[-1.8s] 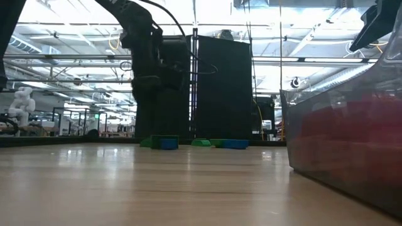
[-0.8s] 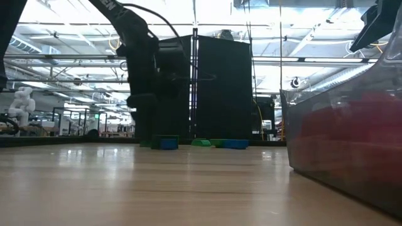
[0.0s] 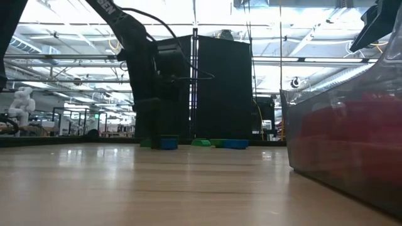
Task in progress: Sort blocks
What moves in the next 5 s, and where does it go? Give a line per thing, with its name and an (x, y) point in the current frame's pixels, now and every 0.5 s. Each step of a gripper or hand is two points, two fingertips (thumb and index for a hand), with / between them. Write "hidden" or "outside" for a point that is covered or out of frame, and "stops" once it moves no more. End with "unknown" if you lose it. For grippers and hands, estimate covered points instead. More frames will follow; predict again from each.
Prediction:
green rectangular block: (165, 142) (165, 129) (120, 73) hidden hidden hidden hidden hidden hidden hidden hidden
robot's left gripper: (161, 134)/(162, 135) (161, 123)/(162, 123) (119, 68)/(120, 66) outside outside outside (74, 55)/(85, 46) (155, 83)/(160, 86) (160, 116)/(166, 116) (162, 125)/(160, 127) (158, 141)/(154, 144)

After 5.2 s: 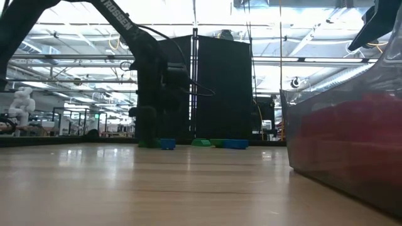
green curved block: (150, 143) (132, 101) (107, 39) hidden hidden hidden hidden hidden hidden hidden hidden
robot's left gripper: (156, 143)/(152, 144) (163, 120)/(163, 120) (124, 45)/(127, 40) outside outside outside outside (79, 34)/(98, 31) (194, 59)/(205, 54) (196, 90)/(207, 84) (211, 101)/(220, 96)
robot's right gripper: (354, 46)/(350, 49) (354, 46)/(350, 49) (352, 45)/(348, 48) (352, 45)/(348, 48) (353, 45)/(348, 48) (353, 45)/(347, 47) (354, 46)/(347, 48) (349, 44)/(344, 45) (348, 42)/(344, 45) (346, 41)/(345, 46) (340, 43)/(341, 47)

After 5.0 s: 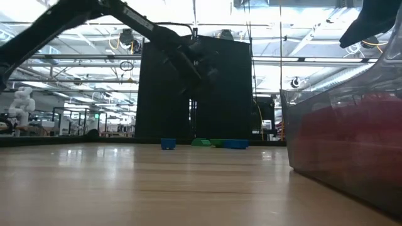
green curved block: (201, 143) (201, 143) (201, 143) (201, 143) (200, 143) (195, 140) (188, 100) (161, 41) hidden hidden hidden
human hand: outside outside outside (82, 14)/(44, 23) (138, 58)/(51, 71) (97, 51)/(28, 64) outside outside outside outside outside
robot's left gripper: (211, 100)/(220, 95) (211, 105)/(206, 108) (212, 120)/(204, 123) (209, 124)/(200, 127) (209, 136)/(201, 139) (203, 136)/(199, 138) (197, 102)/(197, 102) (171, 39)/(173, 37) outside outside outside

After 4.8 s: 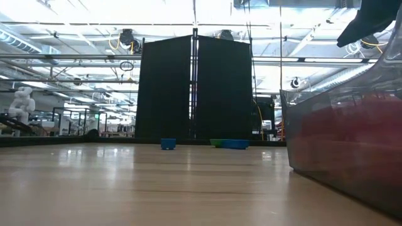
robot's left gripper: outside outside outside outside outside (40, 34)/(74, 17) (148, 57)/(164, 54) (173, 102)/(179, 104) (173, 123)/(173, 125) (176, 125)/(178, 124) (171, 144)/(172, 144)

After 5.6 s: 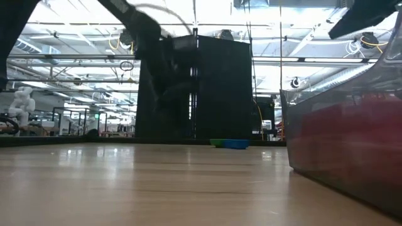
robot's left gripper: (183, 131)/(186, 130) (238, 38)/(243, 32) outside outside outside outside outside outside outside (243, 23)/(253, 2) (246, 33)/(256, 12)
robot's right gripper: (331, 36)/(332, 39) (314, 12)/(318, 11) outside outside outside outside outside outside outside outside/(389, 27) outside

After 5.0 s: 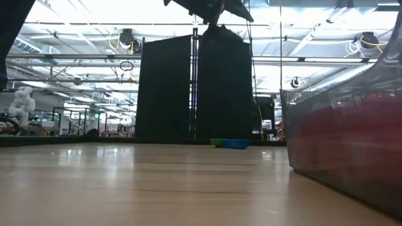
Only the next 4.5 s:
blue curved block: (237, 144) (237, 144) (237, 144) (237, 144) (237, 144) (237, 144) (232, 142) (178, 141) (159, 146) (159, 146)
blue rectangular block: (231, 144) (231, 144) (231, 144) (231, 144) (231, 144) (231, 144) (229, 144) (222, 144) stops
robot's left gripper: (246, 33)/(256, 12) (244, 38)/(251, 24) (245, 87)/(247, 86) (247, 114)/(248, 117) (245, 122)/(244, 124) (246, 124)/(246, 126) (250, 128)/(255, 129) (243, 140)/(256, 138) (231, 95)/(240, 86) (189, 87)/(188, 81)

